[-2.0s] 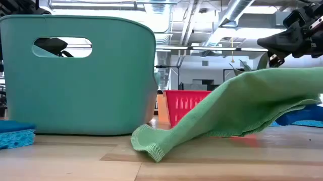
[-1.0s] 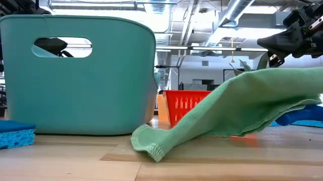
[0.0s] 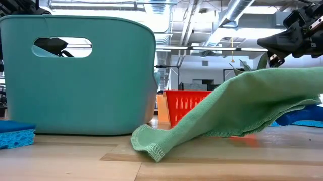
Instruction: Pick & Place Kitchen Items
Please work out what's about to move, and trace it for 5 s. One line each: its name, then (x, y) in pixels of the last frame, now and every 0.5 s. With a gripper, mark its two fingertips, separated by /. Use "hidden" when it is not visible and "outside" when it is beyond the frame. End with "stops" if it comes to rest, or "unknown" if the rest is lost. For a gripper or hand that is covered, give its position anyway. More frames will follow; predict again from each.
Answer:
robot's left gripper: (70, 35)/(70, 34) outside outside outside outside (131, 2)/outside (137, 23)/(149, 14) (134, 66)/(147, 64) (127, 84)/(142, 82) (116, 88)/(131, 87) (119, 88)/(118, 87)
robot's right gripper: (257, 44)/(257, 44) (257, 43)/(257, 43) (256, 43)/(256, 43) outside outside outside outside outside outside stops

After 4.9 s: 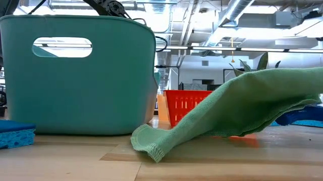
white cloth: hidden hidden hidden hidden hidden hidden hidden (136, 32) (140, 18) (148, 8) (160, 7)
robot's left gripper: (121, 87)/(123, 87) (124, 90)/(121, 91) (115, 107)/(107, 110) (112, 111)/(107, 113) (113, 108)/(112, 108) (123, 80)/(123, 80) (129, 54)/(129, 54) outside outside outside outside

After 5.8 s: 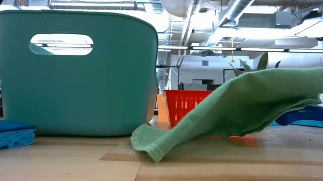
white cloth: (179, 4) (184, 4) (185, 5) (189, 6) (191, 7) (180, 8) (185, 10) (186, 9) (179, 5) (175, 9) (179, 16)

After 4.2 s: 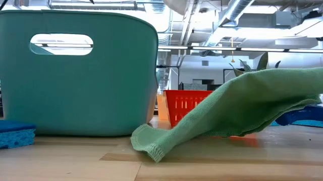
white cloth: (177, 4) (174, 13) (183, 18) (188, 21) (189, 20) (186, 20) (165, 21) (159, 16) (176, 8) (176, 5) (175, 2)

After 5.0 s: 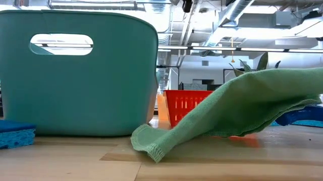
white cloth: (175, 2) (168, 2) (167, 3) (166, 10) hidden (181, 2) (178, 4) (175, 5) (174, 5) (175, 5) (178, 4)

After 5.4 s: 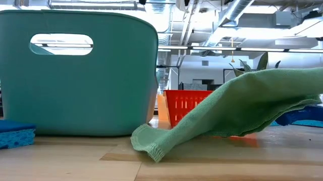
white cloth: (182, 4) (182, 4) (180, 5) (177, 5) (178, 8) (167, 15) (152, 22) (122, 17) (94, 15) (88, 28) (83, 38)
robot's right gripper: outside outside outside outside outside outside outside outside (86, 5)/(86, 5) (101, 26)/(101, 27) (98, 45)/(98, 45)

